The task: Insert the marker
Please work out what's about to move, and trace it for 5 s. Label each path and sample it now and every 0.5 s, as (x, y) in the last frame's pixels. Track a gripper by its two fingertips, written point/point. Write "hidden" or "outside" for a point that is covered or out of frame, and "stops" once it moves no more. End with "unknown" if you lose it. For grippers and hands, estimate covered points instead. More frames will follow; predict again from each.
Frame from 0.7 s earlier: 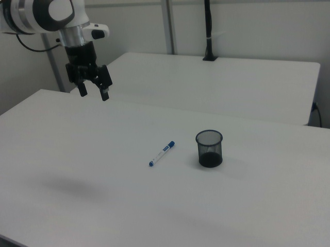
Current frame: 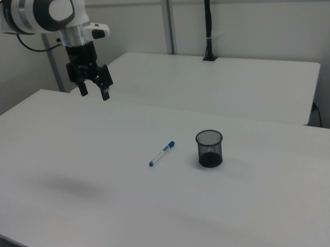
blue and white marker: (162, 153) (162, 153) (162, 153) (162, 153) (162, 153) (162, 153) (162, 153) (162, 153) (162, 154) (164, 150) (167, 140)
gripper: (107, 99)/(87, 95) (114, 95)/(94, 91) (132, 103)/(113, 99) (152, 120)/(134, 117) (172, 136)/(156, 131) (175, 141)/(163, 138) (177, 145)/(167, 142) (176, 145)/(169, 143) (176, 146)/(169, 145) (175, 145)/(172, 145) (178, 130)/(175, 129)

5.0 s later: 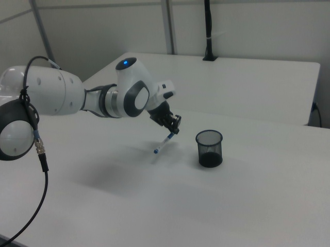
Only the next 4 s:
blue and white marker: (166, 142) (183, 122) (198, 108) (209, 118) (215, 127) (213, 133) (212, 140) (211, 144) (211, 144)
gripper: (178, 132)/(175, 131) (189, 103)/(186, 102) (213, 91)/(209, 90) (222, 100)/(219, 99) (226, 113)/(222, 112) (230, 115)/(215, 111) (217, 108)/(198, 103) (175, 92)/(157, 89) (138, 94)/(120, 92)

